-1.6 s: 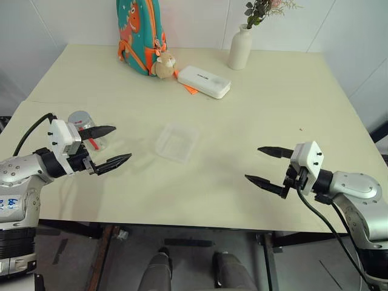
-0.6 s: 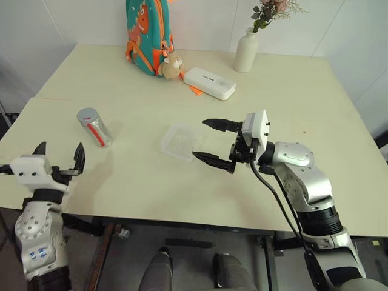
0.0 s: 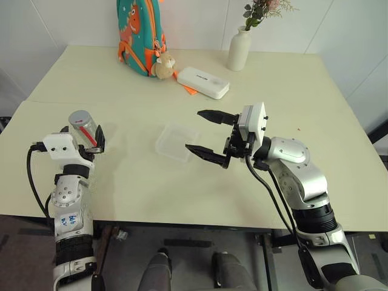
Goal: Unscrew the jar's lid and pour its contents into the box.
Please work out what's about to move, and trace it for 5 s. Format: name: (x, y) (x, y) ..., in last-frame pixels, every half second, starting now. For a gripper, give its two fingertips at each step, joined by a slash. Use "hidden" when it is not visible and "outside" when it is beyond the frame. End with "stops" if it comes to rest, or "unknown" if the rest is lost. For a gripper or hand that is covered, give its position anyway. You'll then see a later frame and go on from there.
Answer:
silver jar with red stripe: (88, 131) (88, 131) (89, 130) (104, 125) (141, 124) (178, 132) (179, 134) (181, 137) (180, 137) (177, 137) (172, 138)
grey jar lid with red arrow: (80, 118) (80, 118) (81, 118) (98, 110) (138, 106) (178, 115) (179, 117) (181, 119) (179, 120) (176, 120) (170, 120)
left gripper: (68, 126)/(99, 125) (70, 122)/(100, 122) (74, 120)/(101, 119) (95, 115)/(114, 117) (139, 111)/(155, 122) (181, 120)/(190, 136) (182, 121)/(191, 138) (185, 123)/(193, 141) (186, 124)/(193, 143) (184, 124)/(190, 143) (179, 124)/(186, 142)
right gripper: (197, 113)/(185, 145) (199, 112)/(186, 144) (200, 112)/(187, 143) (198, 107)/(183, 138) (186, 99)/(171, 129) (173, 97)/(158, 124) (179, 102)/(166, 124) (176, 108)/(169, 130) (174, 108)/(172, 138) (170, 105)/(171, 140) (157, 93)/(152, 130)

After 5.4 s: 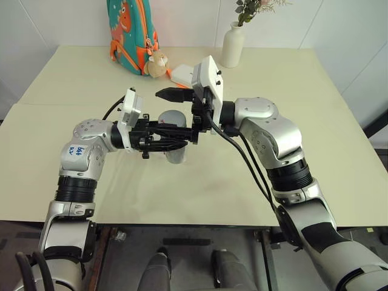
right gripper: (155, 94)/(146, 128) (178, 95)/(173, 127) (196, 92)/(194, 122) (162, 97)/(154, 126) (169, 95)/(161, 123) (198, 96)/(191, 120) (182, 99)/(174, 123) (165, 101)/(157, 127) (161, 101)/(152, 126) stops

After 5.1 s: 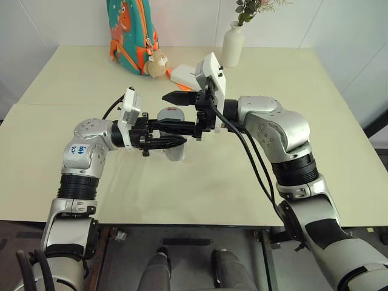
silver jar with red stripe: (173, 136) (173, 136) (173, 136) (173, 136) (173, 136) (172, 136) (164, 132) (147, 118) (143, 117) (127, 112) (133, 110)
grey jar lid with red arrow: (170, 118) (170, 118) (170, 118) (170, 118) (170, 117) (174, 113) (200, 105) (245, 148) (245, 157) (246, 159) (247, 159)
left gripper: (180, 122)/(187, 140) (180, 122)/(187, 140) (180, 122)/(187, 140) (180, 122)/(187, 141) (180, 122)/(187, 141) (179, 122)/(186, 140) (170, 119)/(179, 135) (151, 107)/(163, 120) (147, 106)/(158, 118) (131, 100)/(143, 112) (135, 99)/(147, 114)
right gripper: (162, 98)/(151, 124) (164, 99)/(154, 125) (168, 101)/(160, 126) (173, 102)/(166, 127) (163, 106)/(158, 131) (165, 103)/(160, 121) (193, 95)/(186, 111) (248, 137)/(233, 147) (244, 131)/(226, 147) (207, 119)/(196, 146) (211, 127)/(199, 152)

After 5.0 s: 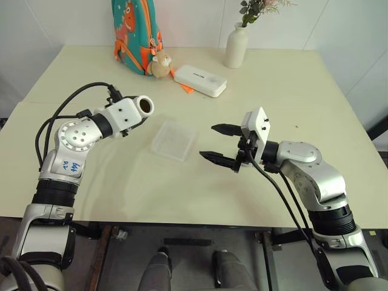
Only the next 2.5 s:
silver jar with red stripe: (133, 110) (155, 95) (150, 94) (124, 86) (93, 112) (91, 124)
small brown capsule: hidden hidden (174, 135) (170, 147) (165, 146) (165, 146)
small brown capsule: hidden hidden (173, 135) (171, 154) stops
left gripper: (135, 99)/(147, 114) (155, 98)/(172, 94) (148, 92)/(165, 95) (120, 78)/(138, 89) (83, 102)/(102, 103) (84, 123)/(105, 126)
right gripper: (211, 127)/(199, 152) (213, 126)/(199, 150) (214, 124)/(199, 148) (216, 124)/(201, 148) (219, 126)/(205, 150) (216, 129)/(203, 156)

